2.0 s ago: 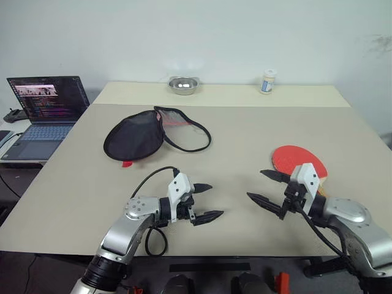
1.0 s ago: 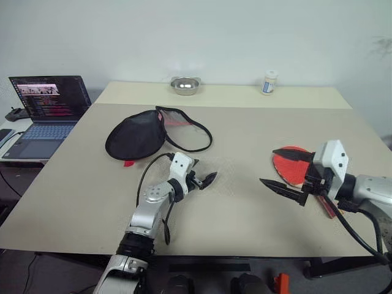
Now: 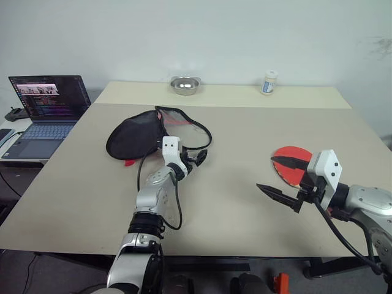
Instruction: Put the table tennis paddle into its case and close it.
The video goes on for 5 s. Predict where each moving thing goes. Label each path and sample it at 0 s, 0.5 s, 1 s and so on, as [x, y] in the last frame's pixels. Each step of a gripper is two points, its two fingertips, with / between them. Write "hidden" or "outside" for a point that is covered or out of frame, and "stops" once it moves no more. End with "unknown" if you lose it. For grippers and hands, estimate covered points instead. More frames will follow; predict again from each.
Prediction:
black and red paddle case: [157, 133] [157, 133] [161, 132] [197, 156] [214, 172] [204, 166] [208, 168] [207, 166] [205, 166] [203, 165] [200, 160]
light blue plush zipper charm: hidden hidden hidden hidden hidden hidden [202, 155] [201, 154] [200, 154] [198, 153] [194, 151]
left gripper: [184, 148]/[207, 149] [181, 145]/[205, 142] [186, 140]/[191, 138] [203, 174]/[206, 175] [196, 198]/[197, 201] [172, 189]/[173, 194] [170, 174]/[177, 187] [155, 161]/[165, 174] [160, 153]/[168, 169] [179, 139]/[186, 157] [192, 150]/[198, 168]
right gripper: [271, 158]/[256, 184] [273, 157]/[257, 183] [277, 155]/[261, 181] [288, 153]/[272, 180] [294, 152]/[278, 179] [290, 150]/[273, 178] [279, 150]/[264, 176] [270, 153]/[255, 174] [263, 160]/[248, 173] [251, 166]/[238, 174] [234, 167]/[232, 169]

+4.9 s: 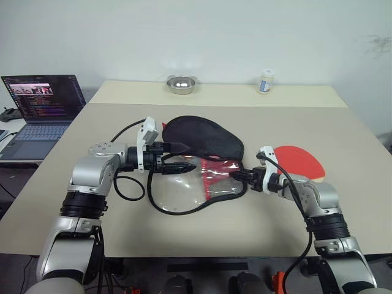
black and red paddle case: [198, 163] [208, 147] [211, 151] [215, 152] [216, 150] [205, 148] [203, 151] [203, 151] [203, 151] [203, 151] [213, 149]
light blue plush zipper charm: [194, 153] [197, 145] [199, 146] [203, 145] [204, 143] [196, 139] [194, 140] [194, 142] [194, 142] [194, 142] [199, 143]
left gripper: [190, 148]/[197, 166] [200, 157]/[205, 176] [202, 159]/[207, 178] [203, 157]/[207, 176] [202, 154]/[207, 173] [203, 151]/[208, 170] [203, 150]/[208, 169] [196, 155]/[202, 173] [190, 156]/[196, 175] [192, 155]/[197, 175] [195, 156]/[200, 177]
right gripper: [232, 173]/[229, 175] [246, 146]/[244, 149] [239, 159]/[237, 161] [241, 165]/[238, 168] [236, 164]/[233, 167] [205, 159]/[202, 162] [189, 188]/[185, 191] [235, 178]/[221, 195] [255, 155]/[238, 155] [243, 156]/[228, 157] [256, 155]/[248, 156]

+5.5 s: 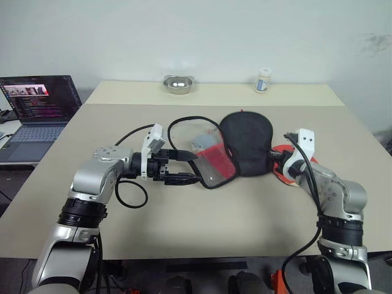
black and red paddle case: [222, 148] [217, 164] [216, 168] [217, 169] stops
red table tennis paddle: [302, 173] [302, 173] [302, 173] [302, 173] [302, 173] [301, 172] [299, 171] [298, 163] [258, 151] [245, 154] [240, 158]
right gripper: [269, 153]/[267, 156] [260, 173]/[258, 176] [269, 174]/[261, 179] [284, 171]/[270, 177] [300, 168]/[278, 175] [312, 177]/[294, 181] [314, 181]/[299, 185] [314, 178]/[303, 180] [271, 168]/[261, 170] [255, 171]/[245, 172] [249, 175]/[239, 177]

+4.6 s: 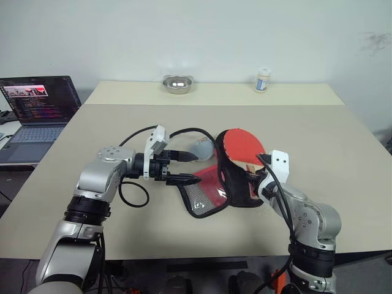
black and red paddle case: [219, 171] [219, 171] [219, 171] [219, 171] [219, 171] [226, 167] [244, 162] [250, 164] [250, 168] stops
left gripper: [198, 158]/[202, 179] [199, 158]/[203, 179] [199, 158]/[203, 179] [178, 173]/[182, 194] [156, 177]/[161, 186] [198, 169]/[199, 172] [234, 156]/[235, 159] [219, 146]/[219, 148] [198, 129]/[198, 131] [192, 132]/[193, 134] [190, 133]/[190, 135]
right gripper: [255, 173]/[246, 175] [247, 176]/[238, 178] [250, 172]/[236, 173] [246, 160]/[225, 175] [269, 151]/[254, 175] [288, 150]/[274, 176] [304, 145]/[289, 170] [305, 143]/[288, 166] [299, 145]/[282, 166] [294, 146]/[278, 166] [292, 148]/[276, 168]

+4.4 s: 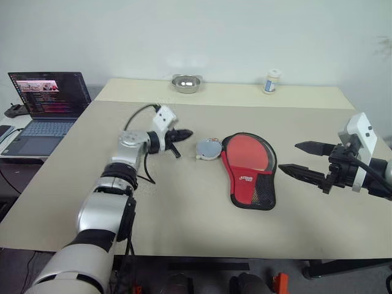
black and red paddle case: [249, 170] [248, 170] [247, 170] [247, 170] [247, 170] [245, 169] [240, 168] [236, 167] [213, 187] [218, 202] [224, 206]
red table tennis paddle: [247, 162] [247, 162] [246, 162] [246, 162] [246, 162] [244, 162] [239, 162] [235, 162] [211, 180] [217, 192] [222, 196]
light blue plush zipper charm: [208, 149] [207, 146] [206, 142] [205, 141] [205, 141] [202, 141] [198, 141] [195, 142] [167, 151] [169, 157] [173, 160]
left gripper: [192, 132]/[193, 134] [190, 133]/[191, 135] [188, 134]/[189, 136] [186, 132]/[187, 134] [207, 138]/[208, 140] [214, 142]/[214, 144] [209, 145]/[209, 148] [204, 149]/[205, 152] [200, 182]/[200, 184] [201, 191]/[201, 194] [202, 193]/[202, 196]
right gripper: [295, 145]/[278, 166] [293, 147]/[276, 168] [291, 149]/[274, 170] [285, 147]/[268, 165] [285, 157]/[266, 167] [272, 167]/[254, 175] [260, 169]/[250, 175] [248, 172]/[245, 174] [224, 191]/[221, 194] [233, 205]/[229, 208] [239, 210]/[235, 212]

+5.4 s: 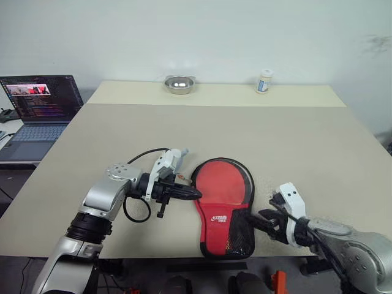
light blue plush zipper charm: [172, 161] [170, 161] [169, 162] [171, 162] [175, 161] [182, 155] [192, 148] hidden hidden hidden [269, 157]
left gripper: [202, 194]/[202, 197] [192, 171]/[193, 176] [179, 150]/[185, 160] [172, 143]/[182, 160] [175, 152]/[188, 168] [181, 149]/[192, 159] [198, 145]/[205, 151] [224, 145]/[229, 153] [254, 148]/[255, 157] [262, 147]/[266, 162] [269, 138]/[275, 170]
right gripper: [258, 212]/[243, 216] [239, 182]/[223, 193] [226, 170]/[209, 186] [224, 178]/[207, 196] [224, 178]/[207, 195] [223, 178]/[207, 195] [222, 178]/[206, 197] [221, 182]/[205, 202] [221, 185]/[204, 206] stops

